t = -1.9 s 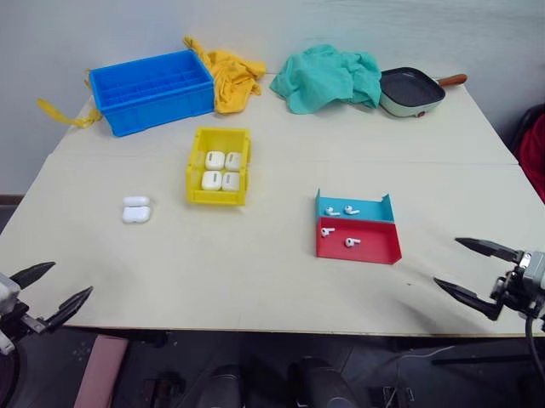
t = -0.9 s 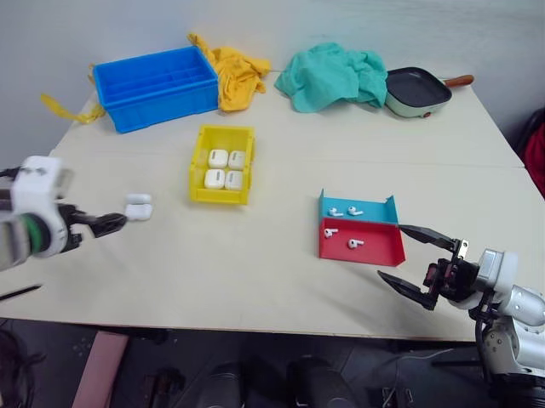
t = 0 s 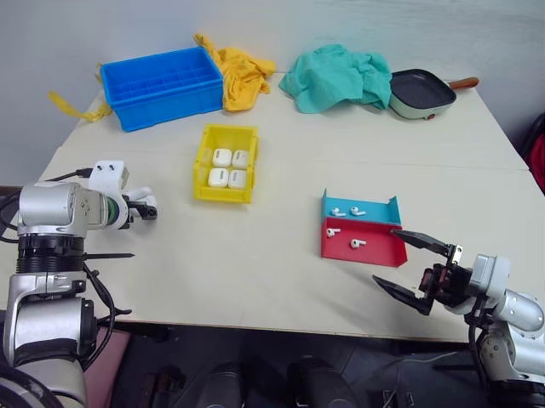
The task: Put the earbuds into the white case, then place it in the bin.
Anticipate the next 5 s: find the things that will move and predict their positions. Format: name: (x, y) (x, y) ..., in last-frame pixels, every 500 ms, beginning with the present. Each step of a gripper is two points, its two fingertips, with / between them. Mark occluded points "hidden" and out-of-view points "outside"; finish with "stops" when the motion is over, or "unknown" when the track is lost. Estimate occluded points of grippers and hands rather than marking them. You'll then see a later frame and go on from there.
white earbud charging case: (143, 201) (143, 199) (145, 199) (145, 199) (146, 201) (208, 221) (271, 241) (304, 255) (284, 259) (276, 265) (274, 270)
left gripper: (128, 208)/(157, 213) (130, 201)/(164, 206) (132, 197)/(171, 202) (131, 197)/(169, 200) (135, 202)/(166, 204) (201, 213)/(225, 235) (268, 224)/(284, 266) (304, 232)/(315, 284) (284, 241)/(295, 286) (274, 248)/(288, 291) (272, 253)/(287, 295)
right gripper: (392, 230)/(372, 275) (393, 238)/(375, 282) (393, 239)/(375, 282) (392, 237)/(373, 281) (391, 236)/(372, 280) (412, 248)/(391, 290) (433, 260)/(411, 300) (430, 257)/(410, 294) (365, 231)/(360, 264) (354, 236)/(354, 251) (353, 236)/(354, 249)

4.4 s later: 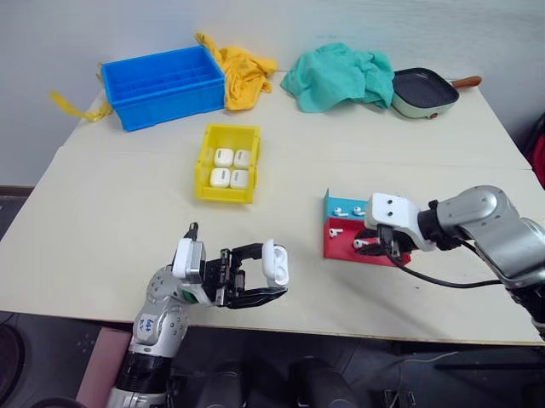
white earbud charging case: (276, 263) (274, 270) (273, 271) (272, 271) (284, 262) (307, 226) (317, 213) (318, 216) (320, 219) (307, 221) (290, 226)
white earbud: (357, 244) (357, 244) (359, 244) (360, 244) (364, 235) (364, 194) (357, 184) (344, 195) (330, 206) (313, 211) (295, 217)
left gripper: (274, 247)/(288, 290) (272, 252)/(287, 295) (272, 253)/(286, 295) (271, 253)/(284, 296) (284, 242)/(297, 289) (305, 206)/(321, 256) (315, 194)/(331, 245) (316, 197)/(332, 247) (317, 201)/(334, 249) (305, 204)/(321, 250) (289, 211)/(303, 252)
right gripper: (354, 236)/(354, 252) (353, 235)/(354, 249) (353, 236)/(355, 250) (355, 238)/(355, 250) (359, 228)/(358, 240) (359, 182)/(355, 198) (354, 169)/(348, 190) (345, 179)/(339, 203) (336, 189)/(330, 216) (347, 185)/(338, 221) (362, 182)/(353, 217)

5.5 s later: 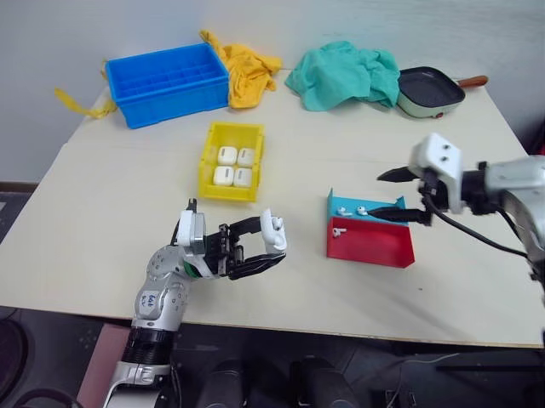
white earbud charging case: (273, 231) (276, 232) (277, 233) (277, 232) (277, 232) (276, 233) (282, 229) (297, 217) (307, 210) (309, 213) (308, 224)
white earbud: (277, 224) (279, 224) (279, 223) (279, 223) (279, 223) (279, 224) (285, 220) (300, 208) (310, 202) (313, 202) hidden
white earbud: (357, 212) (357, 212) (356, 211) (355, 210) (354, 209) (352, 208) (363, 188) (358, 177) (336, 193) (318, 209) hidden
left gripper: (272, 218)/(286, 254) (274, 219)/(289, 254) (275, 219)/(290, 255) (275, 219)/(290, 255) (275, 219)/(290, 254) (275, 219)/(290, 255) (280, 215)/(296, 252) (295, 203)/(310, 241) (304, 198)/(320, 235) (307, 200)/(323, 237) (307, 210)/(320, 246)
right gripper: (376, 178)/(367, 212) (359, 193)/(358, 212) (354, 198)/(355, 214) (353, 199)/(354, 214) (351, 199)/(353, 214) (349, 202)/(351, 213) (361, 184)/(358, 193) (355, 172)/(351, 184) (333, 187)/(328, 200) (316, 205)/(310, 217) (311, 213)/(307, 223)

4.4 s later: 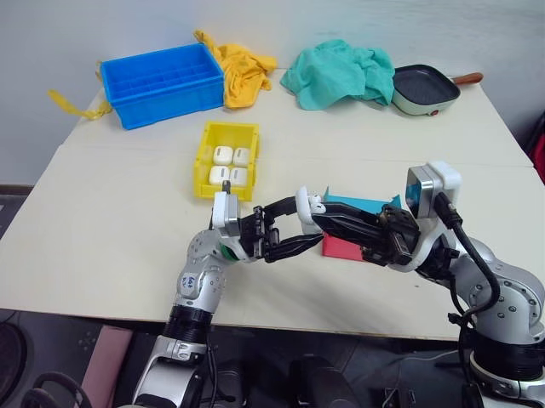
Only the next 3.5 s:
white earbud charging case: (309, 211) (308, 222) (308, 232) (308, 238) (292, 223) (220, 150) (222, 156) (225, 163)
left gripper: (307, 198)/(324, 235) (307, 208)/(320, 244) (307, 218)/(317, 252) (307, 222)/(315, 256) (290, 208)/(300, 239) (209, 144)/(233, 160) (202, 152)/(227, 171) (195, 160)/(221, 183)
right gripper: (317, 203)/(311, 216) (312, 212)/(308, 222) (306, 220)/(304, 228) (316, 233)/(315, 239) (359, 245)/(353, 254) (445, 205)/(402, 241) (435, 204)/(397, 241) (425, 203)/(392, 241)

